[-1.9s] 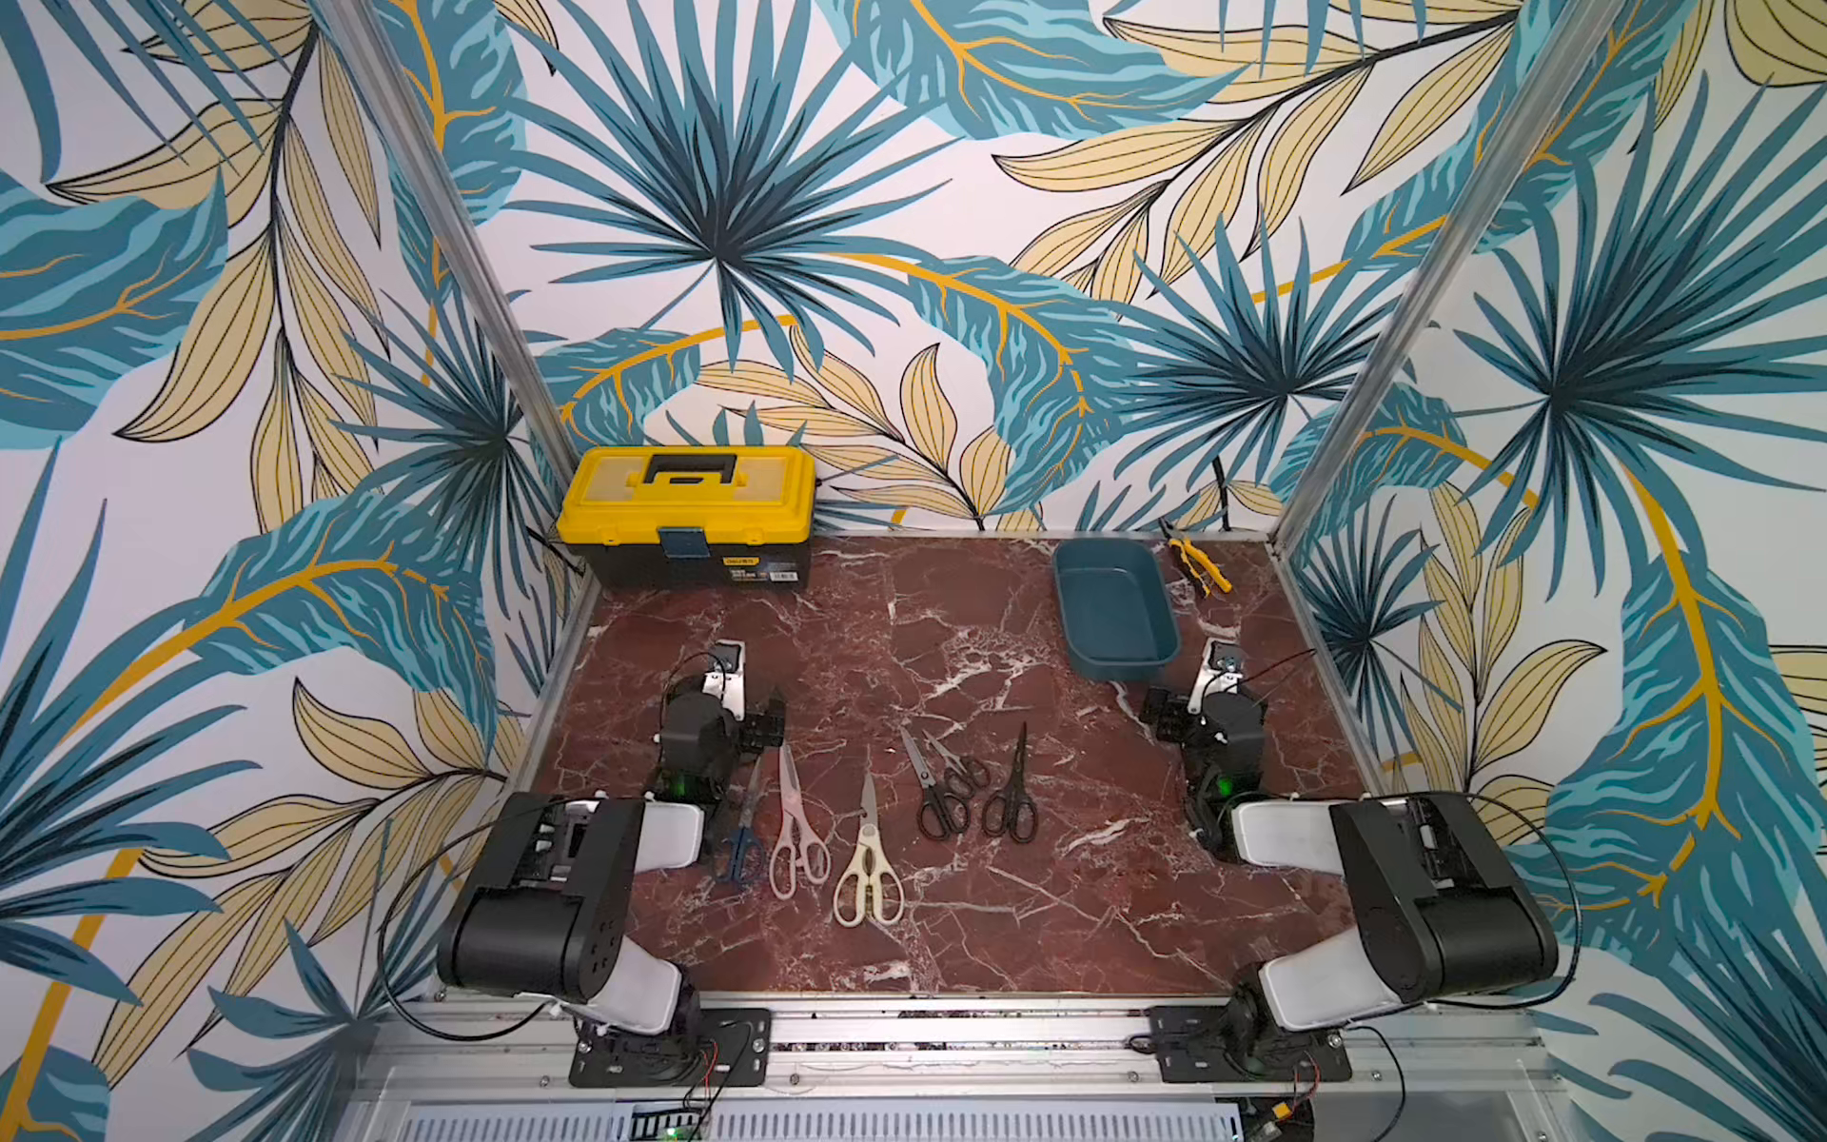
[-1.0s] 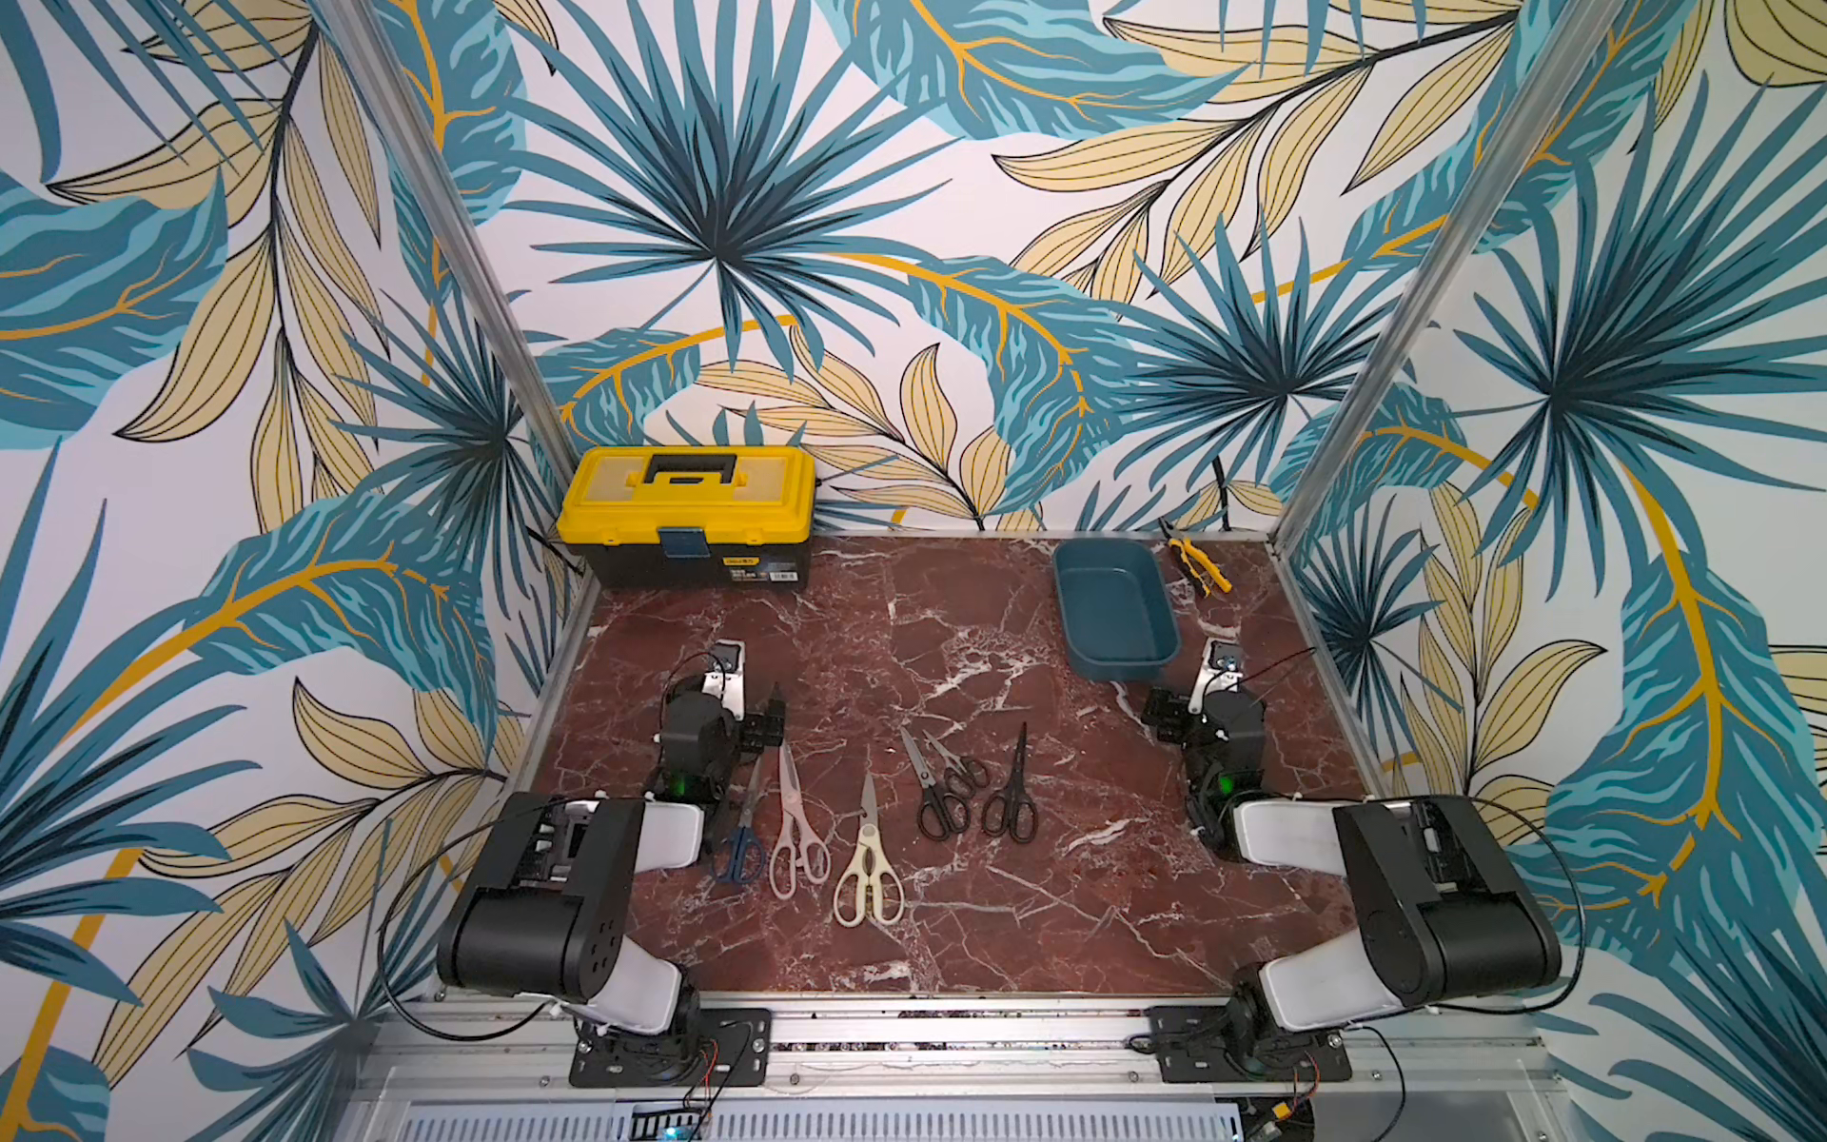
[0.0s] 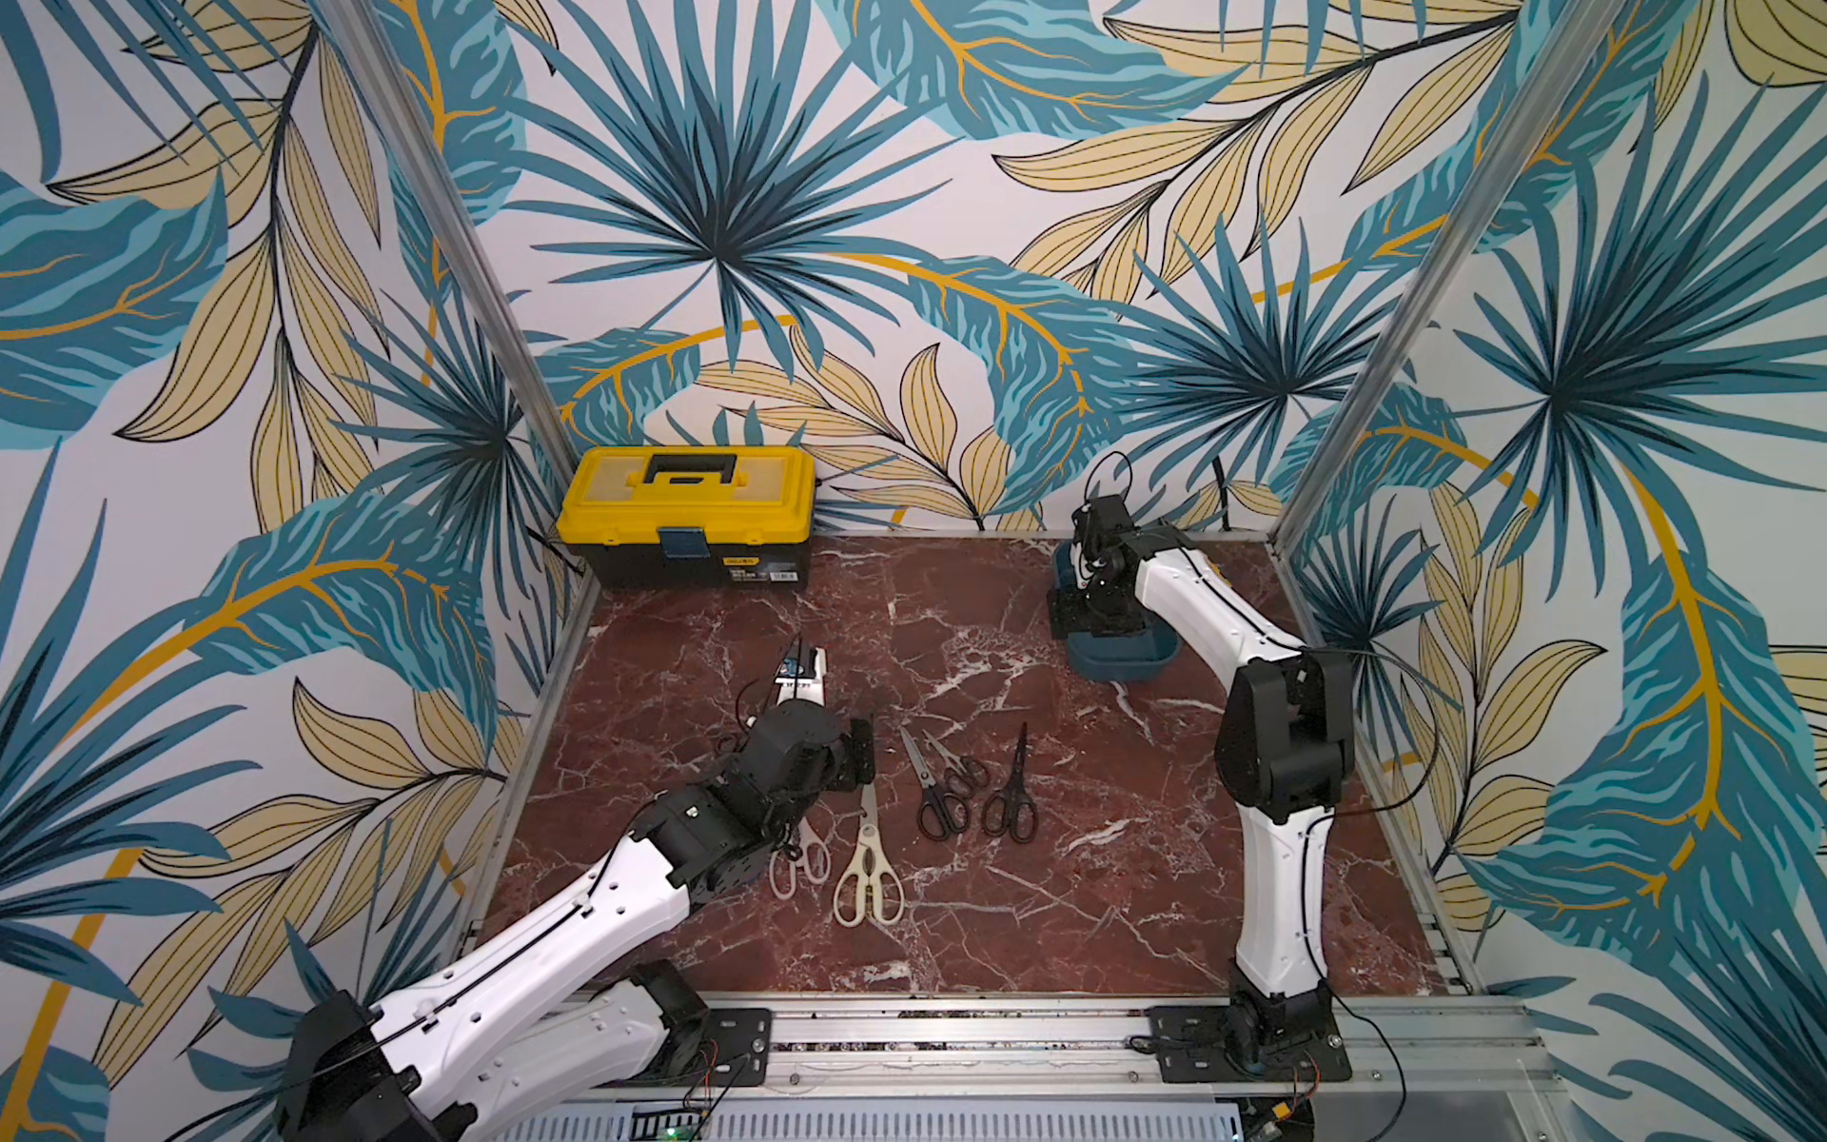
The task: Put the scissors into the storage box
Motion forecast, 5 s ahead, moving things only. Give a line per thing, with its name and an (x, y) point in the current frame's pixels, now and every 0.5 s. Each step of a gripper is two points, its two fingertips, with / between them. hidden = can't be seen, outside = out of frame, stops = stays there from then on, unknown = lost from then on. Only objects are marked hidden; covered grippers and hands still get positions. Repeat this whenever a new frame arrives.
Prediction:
teal storage box: (1113, 605) (1113, 605) (1124, 641) (1140, 701) (1125, 742) stops
robot's left gripper: (804, 717)/(869, 718) (800, 724)/(866, 725) (791, 724)/(860, 725) (759, 733)/(835, 732) (759, 734)/(835, 733) (762, 737)/(838, 737) (762, 738)/(839, 738) (772, 727)/(851, 737) (801, 735)/(871, 774) (799, 755)/(866, 802) (771, 716)/(845, 770)
robot's right gripper: (1056, 630)/(1106, 626) (1066, 650)/(1087, 647) (1076, 655)/(1079, 654) (1085, 741)/(1088, 741) (1063, 795)/(1067, 793) (1055, 800)/(1059, 799) (1047, 803)/(1070, 796) (1045, 767)/(1091, 753) (999, 798)/(1045, 779) (974, 833)/(1019, 816) (972, 835)/(1015, 822)

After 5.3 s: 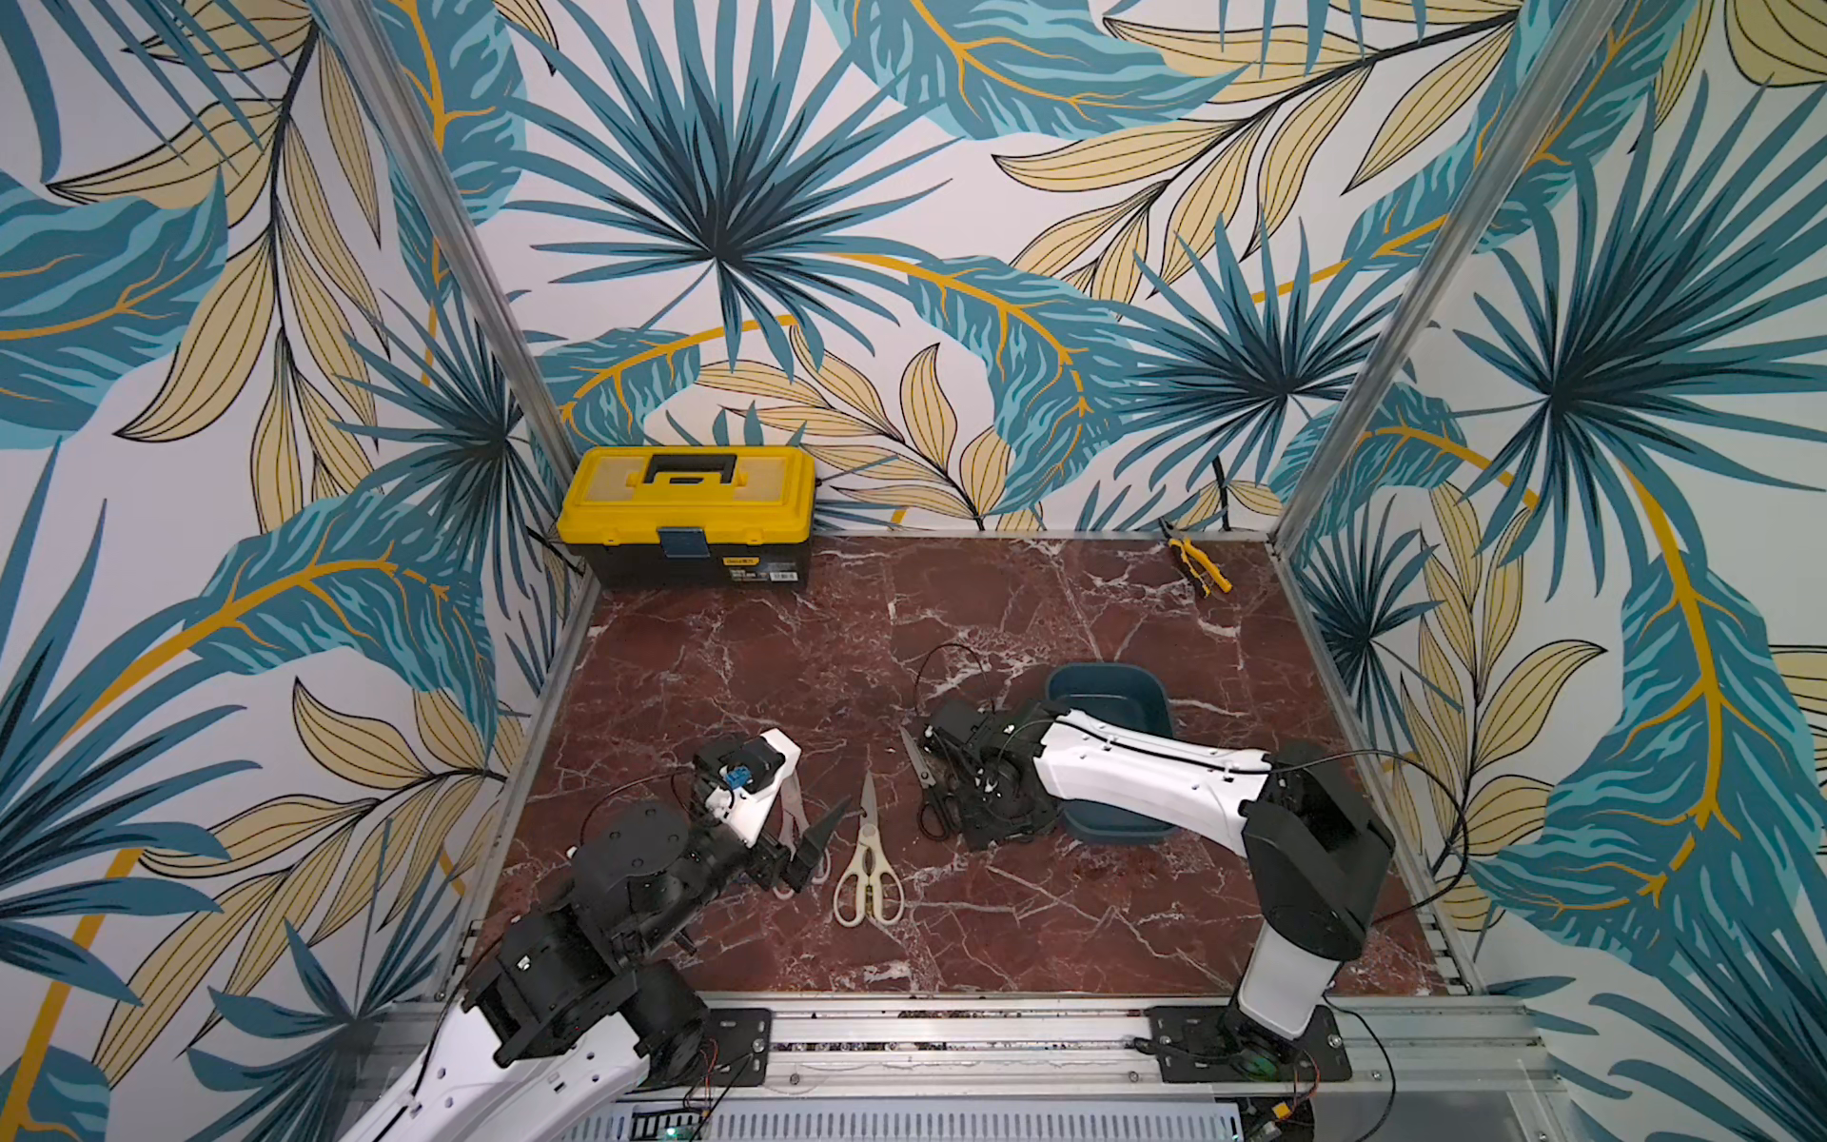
large all-black scissors: (1011, 794) (1012, 790) (1013, 785) (1013, 784) (1011, 781) (1009, 774) (1005, 759) (1011, 754) (1011, 745) (1026, 719) (1089, 711)
robot's left gripper: (779, 741)/(847, 801) (781, 746)/(848, 807) (782, 746)/(850, 807) (786, 747)/(852, 809) (789, 749)/(854, 811) (790, 749)/(855, 812) (790, 749)/(855, 812) (785, 748)/(851, 809) (782, 746)/(849, 806) (782, 745)/(850, 804) (964, 753)/(1013, 827)
robot's right gripper: (980, 835)/(1021, 824) (990, 831)/(1024, 823) (996, 816)/(1029, 811) (991, 795)/(1028, 793) (998, 789)/(1030, 790) (996, 791)/(1024, 793) (999, 777)/(1013, 776) (1005, 771)/(1018, 769) (999, 763)/(1011, 761) (999, 733)/(1012, 731) (1089, 730)/(1103, 731)

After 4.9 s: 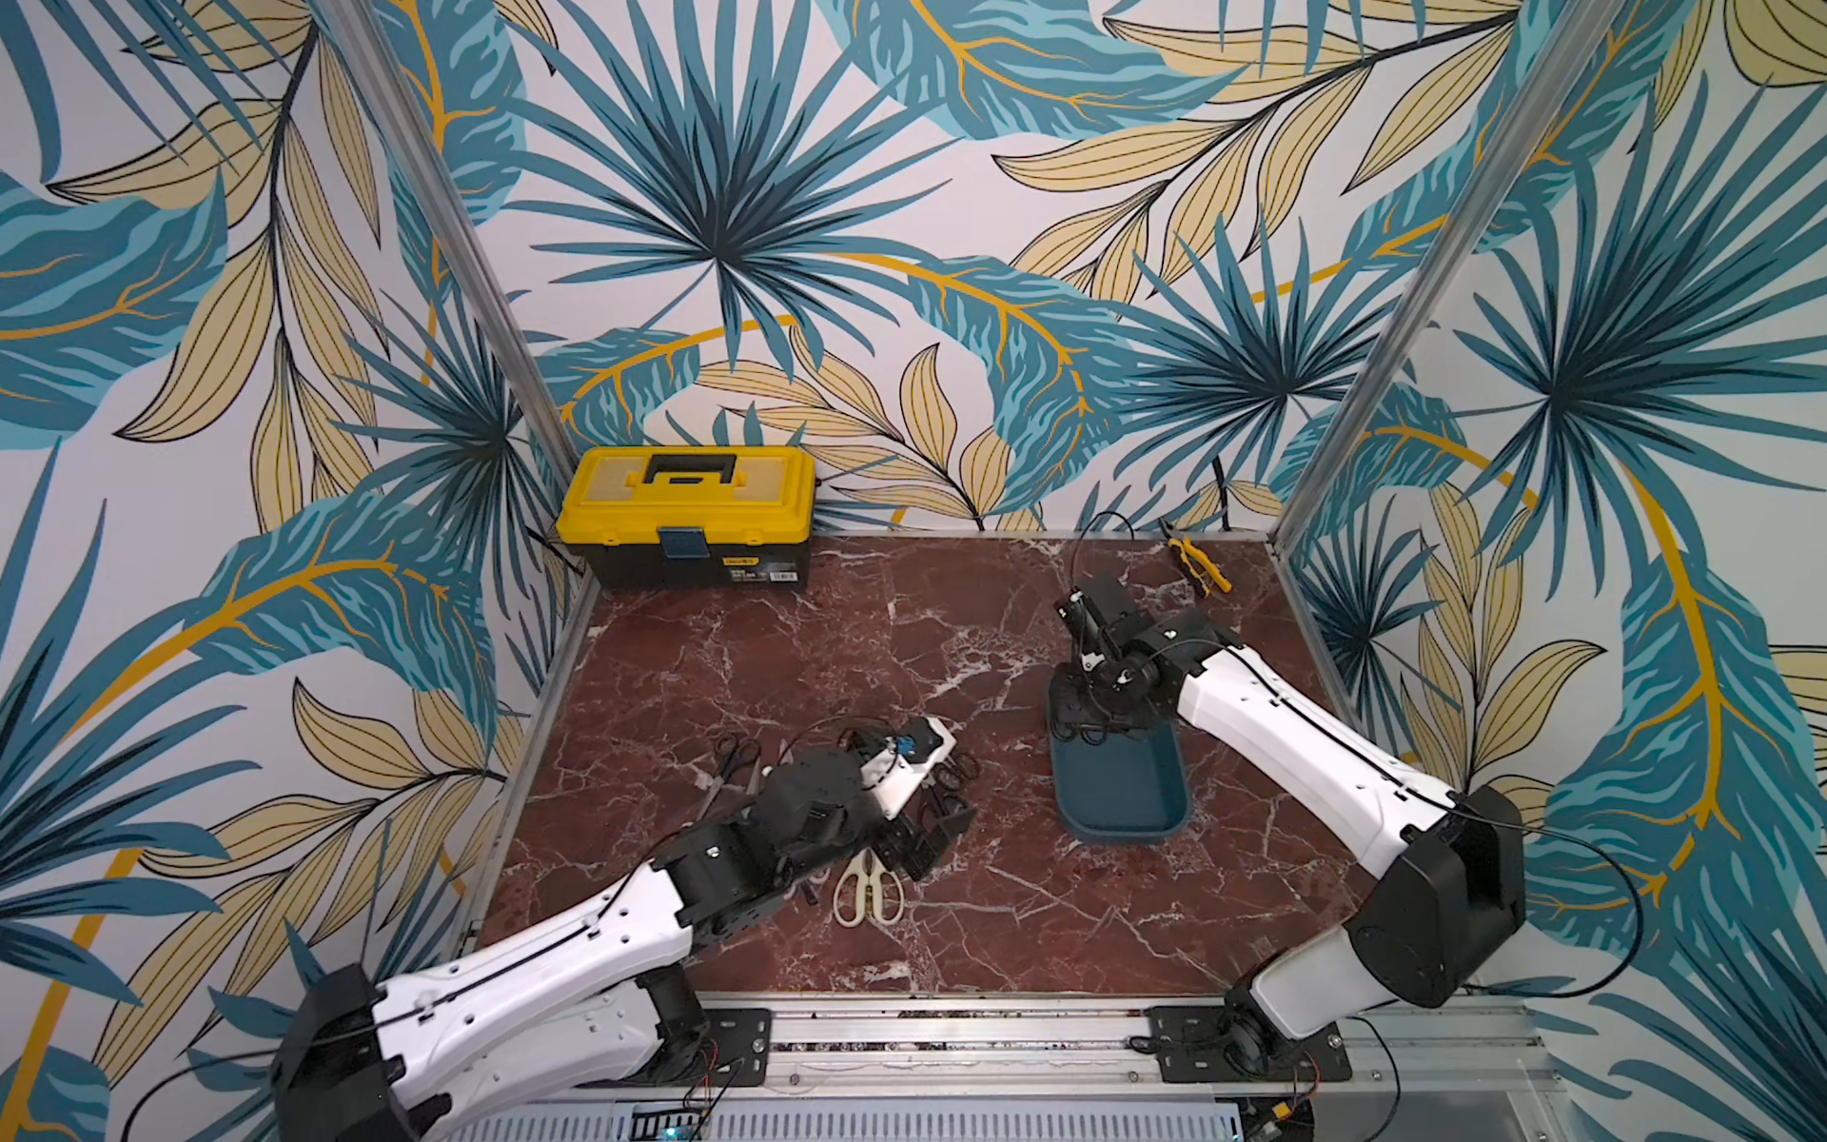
large all-black scissors: (1088, 705) (1095, 736) (1102, 767) stops
black-handled scissors with silver blades: (933, 794) (933, 794) (933, 794) (933, 794) (933, 794) (935, 793) (939, 786) (958, 749) (1107, 745) (1126, 773) (1128, 779)
robot's left gripper: (920, 745)/(973, 812) (997, 728)/(1053, 801) (809, 699)/(890, 723) (693, 757)/(774, 745) (733, 765)/(811, 766) (749, 763)/(825, 765) (755, 761)/(830, 765) (781, 728)/(858, 747) (1007, 736)/(1060, 812) (920, 707)/(987, 763) (717, 710)/(797, 700)
robot's right gripper: (1070, 710)/(1084, 711) (1108, 777)/(1121, 778) (1082, 768)/(1124, 768) (956, 776)/(990, 763) (933, 815)/(962, 801) (934, 814)/(958, 803) (939, 810)/(950, 805) (946, 744)/(958, 740) (1100, 761)/(1112, 761) (1110, 774)/(1148, 775) (1033, 689)/(1071, 679)

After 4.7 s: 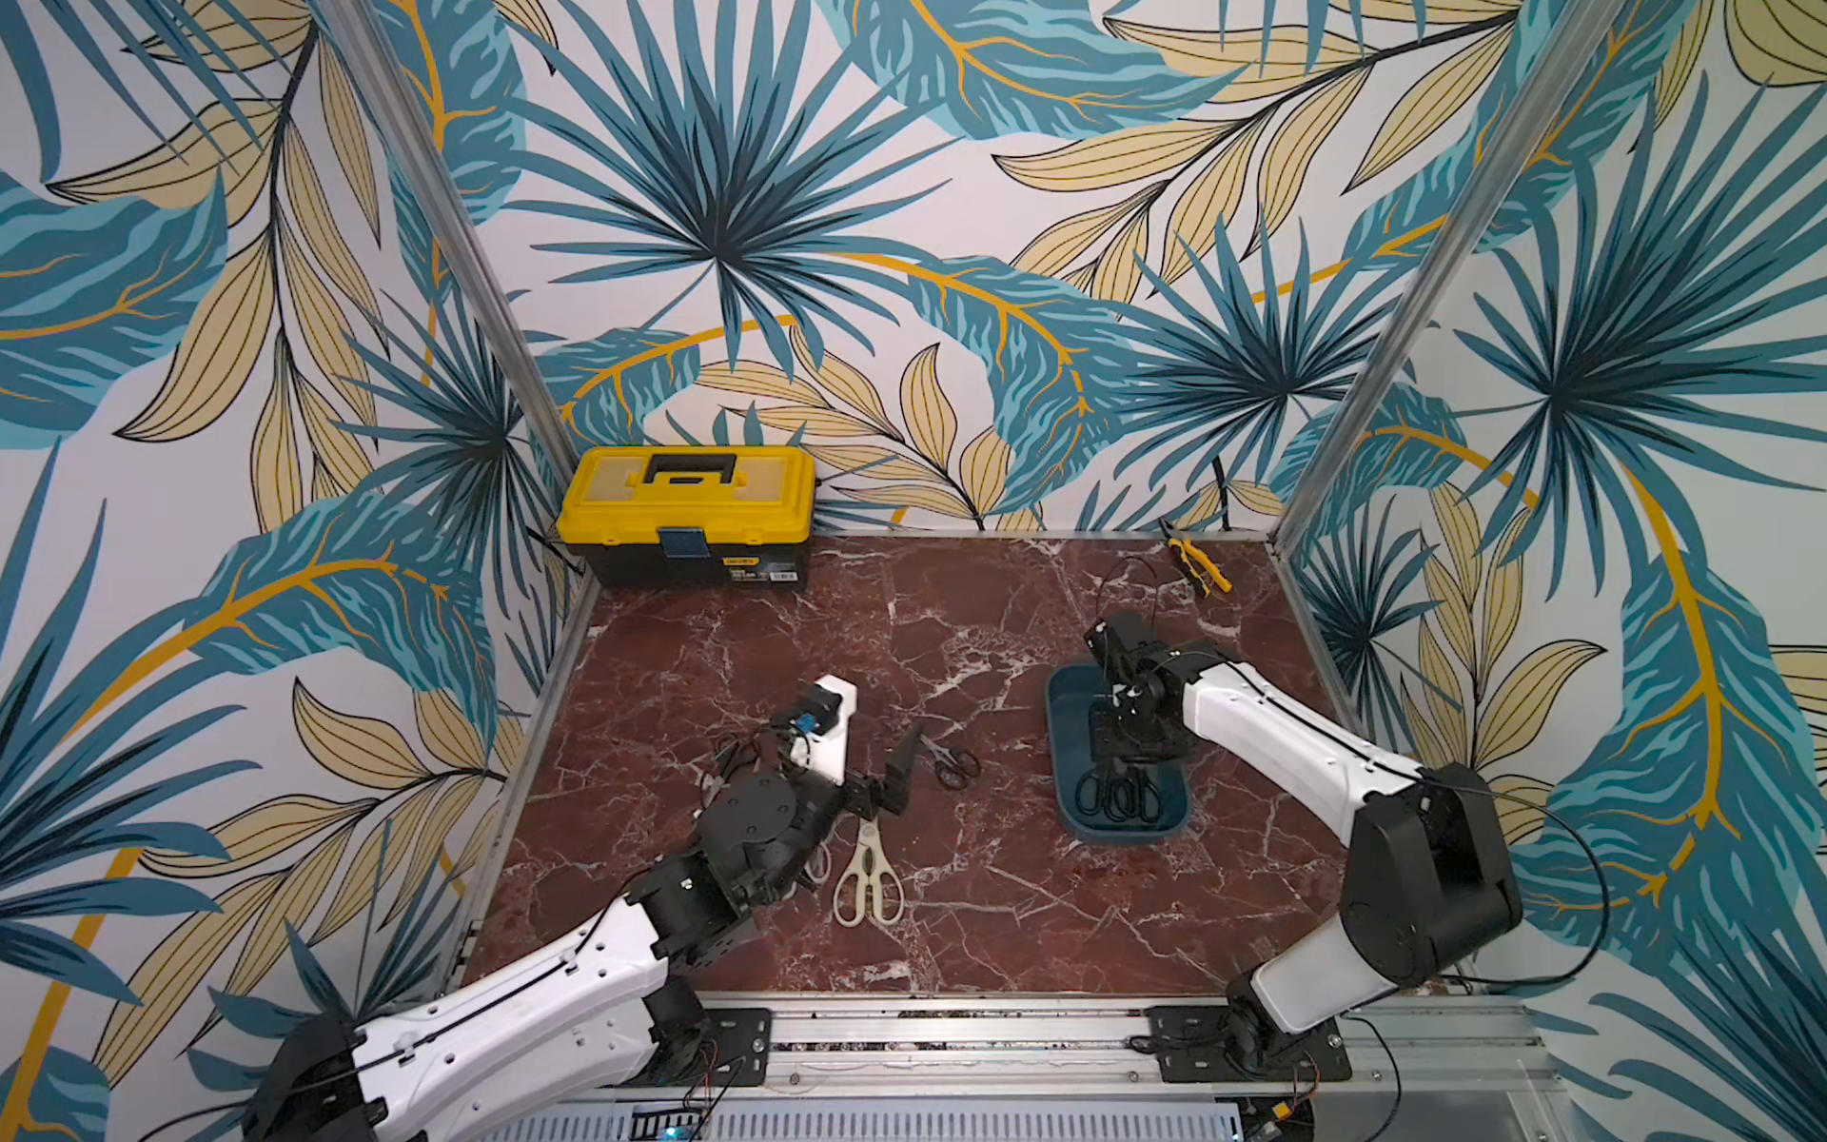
small black scissors: (942, 759) (942, 759) (942, 759) (946, 759) (948, 758) (957, 747) (1021, 721) (1095, 738) (1128, 768) hidden hidden
robot's left gripper: (842, 690)/(918, 723) (715, 732)/(794, 722) (786, 725)/(860, 733) (786, 729)/(859, 737) (791, 728)/(864, 735) (789, 718)/(863, 729) (813, 717)/(886, 741) (1020, 739)/(1068, 819) (927, 694)/(994, 754) (673, 760)/(753, 735) (664, 788)/(743, 759)
robot's right gripper: (1101, 748)/(1144, 747) (980, 707)/(1009, 692) (957, 750)/(980, 732) (949, 778)/(967, 763) (953, 771)/(961, 765) (959, 769)/(968, 764) (977, 729)/(988, 725) (1121, 747)/(1133, 747) (1107, 764)/(1141, 763) (905, 838)/(936, 818) (859, 909)/(890, 883)

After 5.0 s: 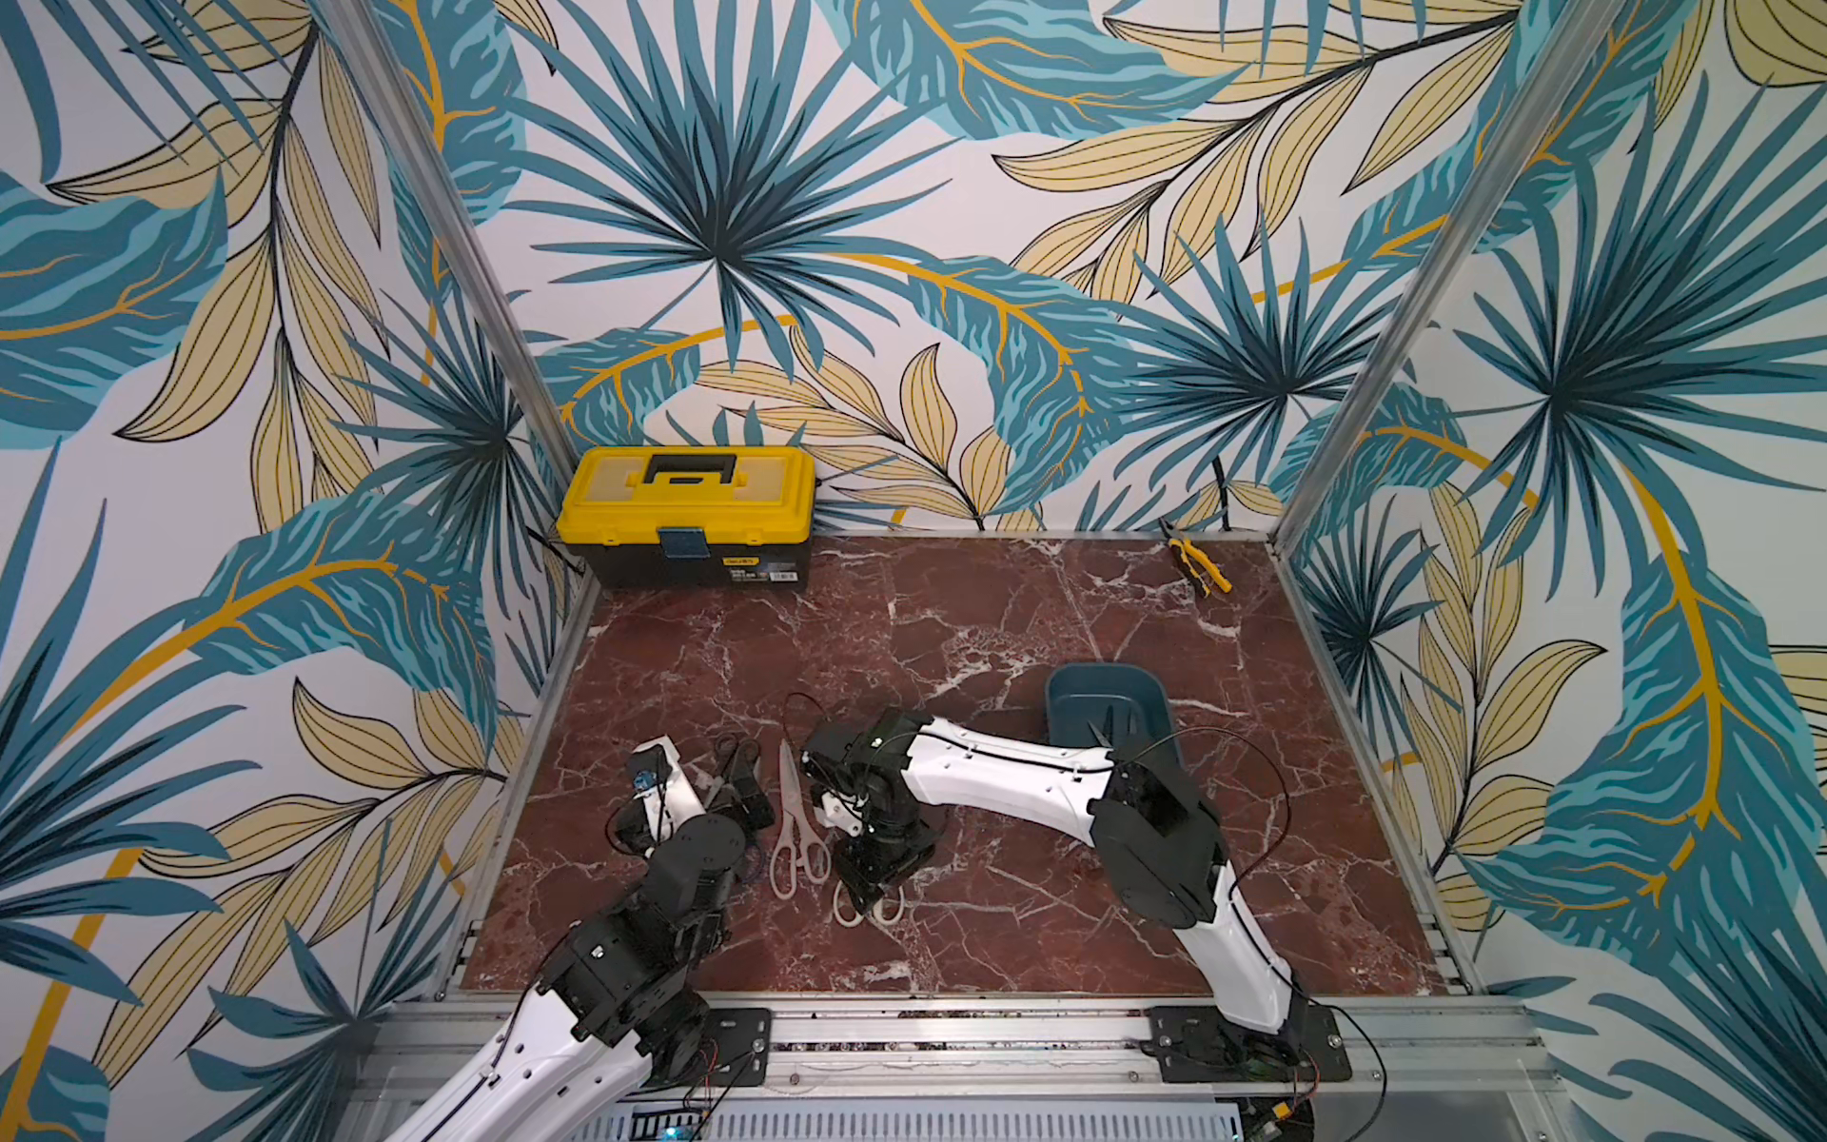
cream kitchen scissors: (868, 865) (890, 841) (913, 817) (934, 798) (963, 746) (1059, 725) (1107, 739) (1094, 750) (1088, 754) stops
robot's left gripper: (664, 787)/(742, 758) (671, 788)/(749, 761) (741, 754)/(818, 756) (764, 743)/(839, 754) (776, 735)/(849, 753) (960, 722)/(1012, 791) (914, 702)/(976, 755) (780, 745)/(856, 751) (769, 797)/(837, 797) (784, 791)/(853, 790) (780, 791)/(852, 790)
robot's right gripper: (861, 909)/(892, 884) (864, 893)/(896, 868) (908, 840)/(933, 825) (937, 820)/(956, 811) (944, 772)/(965, 765) (1068, 724)/(1091, 722) (1094, 763)/(1116, 761) (1083, 759)/(1113, 757) (1152, 711)/(1192, 715) (1073, 703)/(1106, 703) (1069, 719)/(1085, 719)

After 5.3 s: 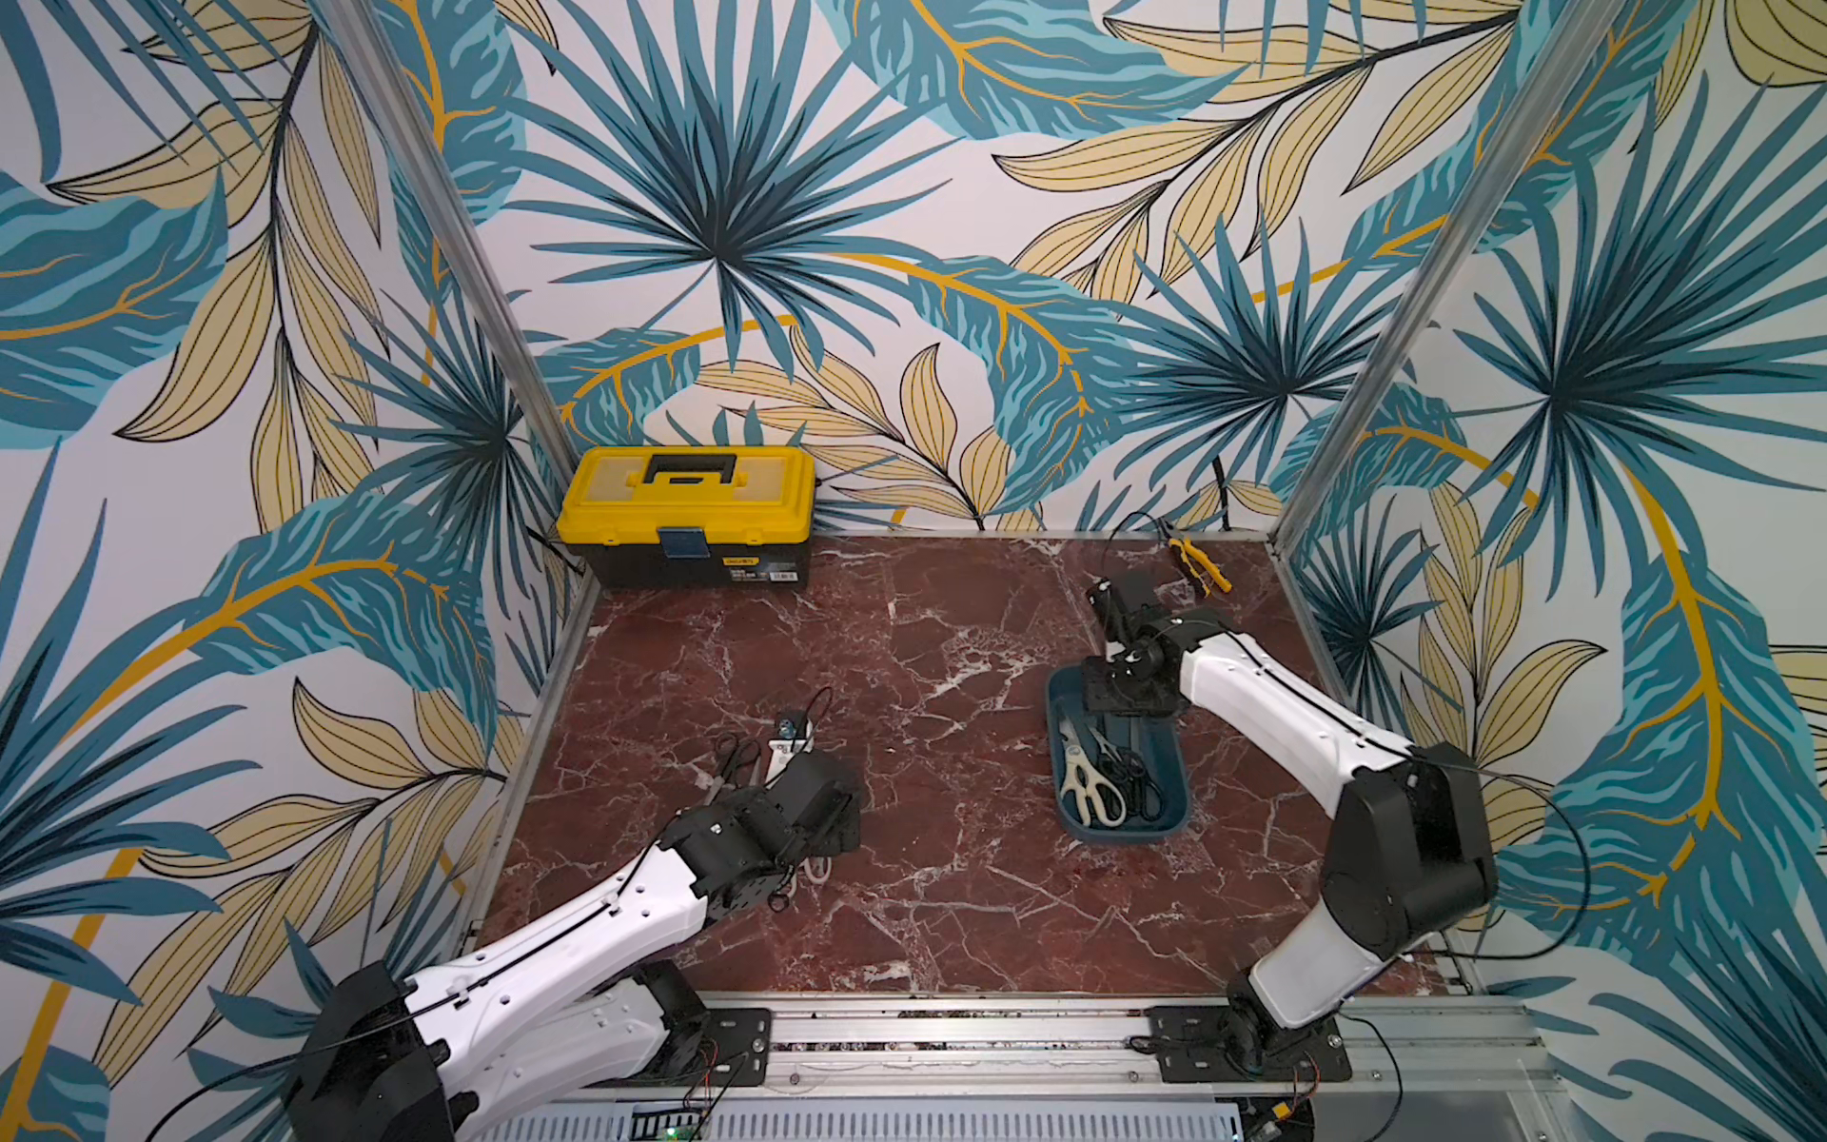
teal storage box: (1116, 751) (1114, 751) (1101, 751) (1057, 750) (1023, 748) stops
large all-black scissors: (1105, 779) (1102, 779) (1090, 779) (1043, 779) (1015, 777) stops
black-handled scissors with silver blades: (1128, 779) (1125, 779) (1113, 779) (1066, 779) (1037, 776) stops
small black scissors: (1128, 768) (1125, 768) (1113, 768) (1066, 770) (1037, 765) stops
cream kitchen scissors: (1088, 779) (1085, 780) (1073, 782) (1026, 779) (998, 779) stops
robot's left gripper: (774, 804)/(846, 802) (786, 834)/(846, 830) (776, 855)/(825, 849) (780, 856)/(823, 851) (784, 859)/(819, 855) (811, 834)/(828, 834) (821, 814)/(831, 814) (814, 809)/(846, 809) (789, 817)/(840, 810) (796, 832)/(836, 827) (803, 833)/(836, 830)
robot's right gripper: (1093, 698)/(1134, 698) (1152, 725)/(1190, 728) (1146, 747)/(1164, 749) (1097, 760)/(1112, 760) (1061, 748)/(1077, 748) (1035, 737)/(1075, 733) (1058, 697)/(1112, 694) (1059, 692)/(1115, 690) (1062, 712)/(1122, 707) (1050, 715)/(1109, 709) (1045, 719)/(1103, 714)

